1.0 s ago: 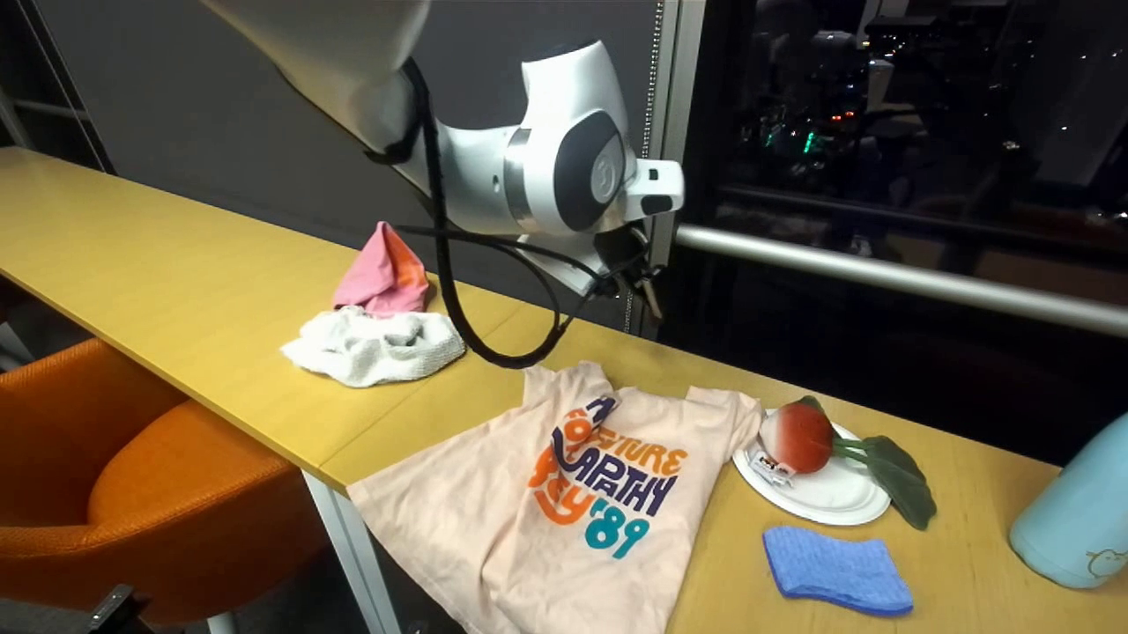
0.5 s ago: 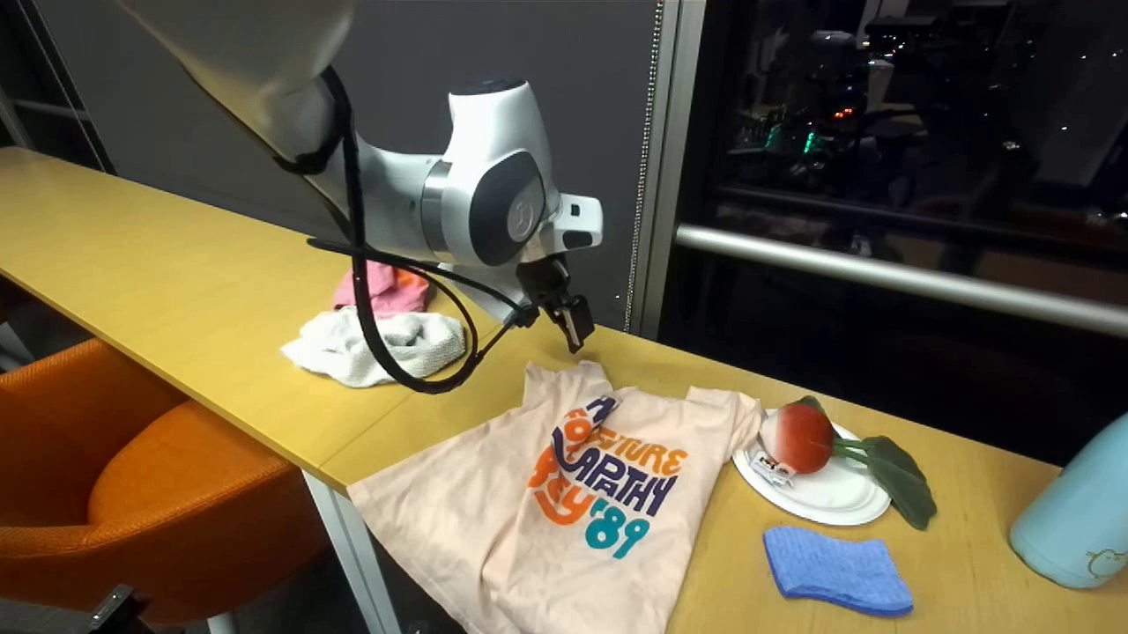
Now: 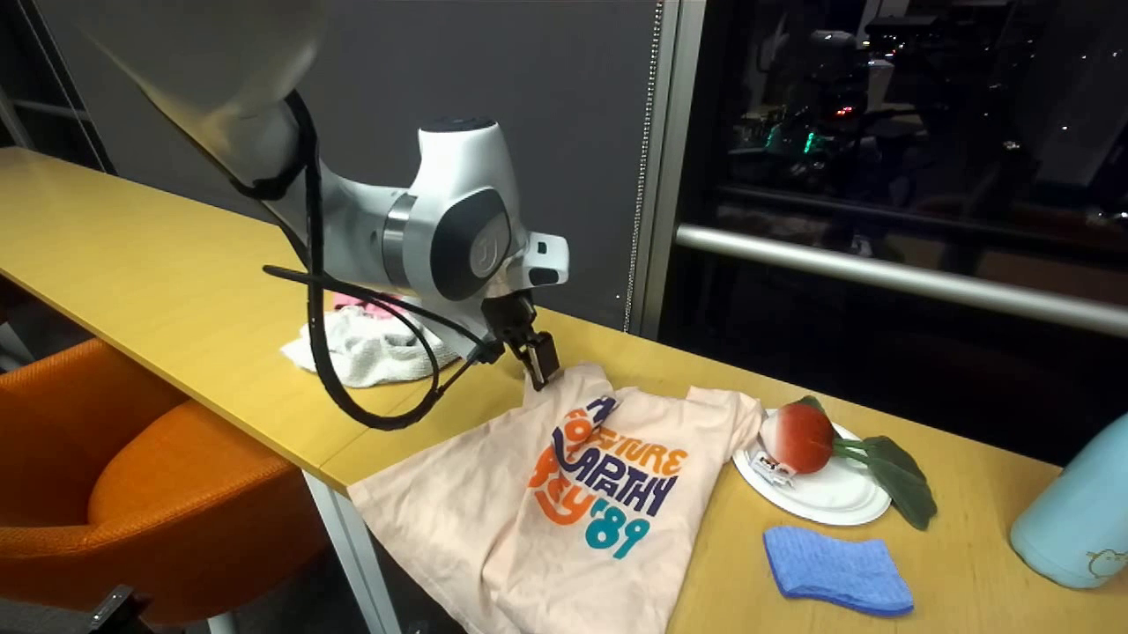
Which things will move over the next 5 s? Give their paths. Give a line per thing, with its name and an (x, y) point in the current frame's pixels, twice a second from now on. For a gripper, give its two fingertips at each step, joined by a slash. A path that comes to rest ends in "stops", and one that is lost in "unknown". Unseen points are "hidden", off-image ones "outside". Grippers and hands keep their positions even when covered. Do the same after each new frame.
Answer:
peach printed T-shirt: (564, 500) (564, 500) (564, 499) (562, 495) (556, 488) (547, 484) stops
gripper: (540, 385)/(501, 356) (538, 399)/(516, 383) (533, 388)/(533, 388) (540, 344)/(539, 344) (520, 295)/(520, 294) (519, 290)/(517, 289) (561, 299)/(535, 286) (576, 331)/(526, 309) (589, 405)/(532, 376) (574, 457)/(517, 426) (579, 482)/(522, 449)

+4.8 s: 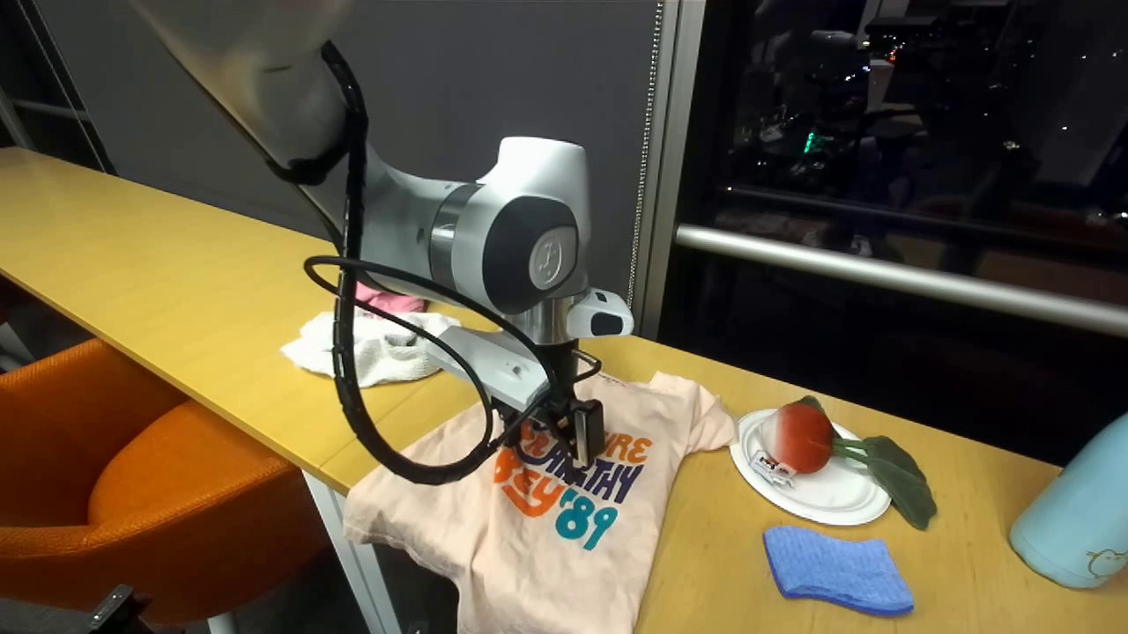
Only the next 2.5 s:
peach printed T-shirt: (543, 483) (543, 483) (543, 483) (549, 486) (561, 492) (566, 495)
gripper: (572, 478)/(516, 446) (597, 494)/(540, 459) (593, 486)/(540, 451) (611, 494)/(558, 457) (658, 514)/(601, 470) (665, 489)/(608, 447)

